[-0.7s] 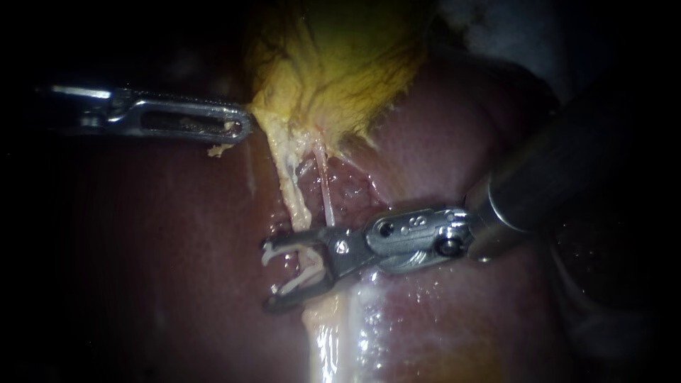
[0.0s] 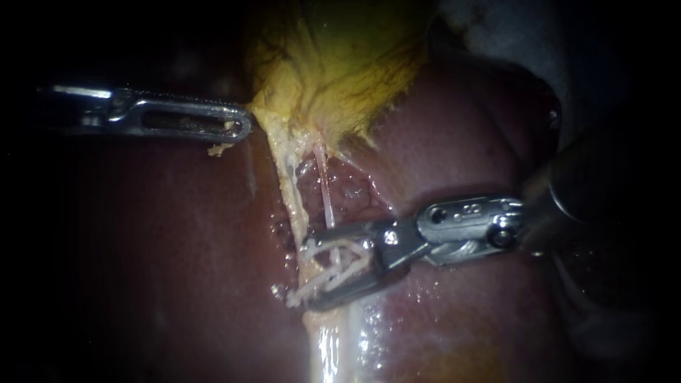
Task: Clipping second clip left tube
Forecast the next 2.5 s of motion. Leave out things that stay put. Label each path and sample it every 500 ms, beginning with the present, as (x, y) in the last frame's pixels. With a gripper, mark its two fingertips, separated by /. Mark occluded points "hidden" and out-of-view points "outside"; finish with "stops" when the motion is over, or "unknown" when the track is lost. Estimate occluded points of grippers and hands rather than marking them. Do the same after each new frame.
white surgical clip: (339, 265) (338, 248) (321, 256) (303, 276) (292, 284) (284, 283)
right gripper: (306, 240)/(308, 305) (311, 228)/(310, 284) (294, 242)/(295, 292) (273, 266)/(279, 312) (260, 280)/(265, 312) (252, 285)/(254, 302)

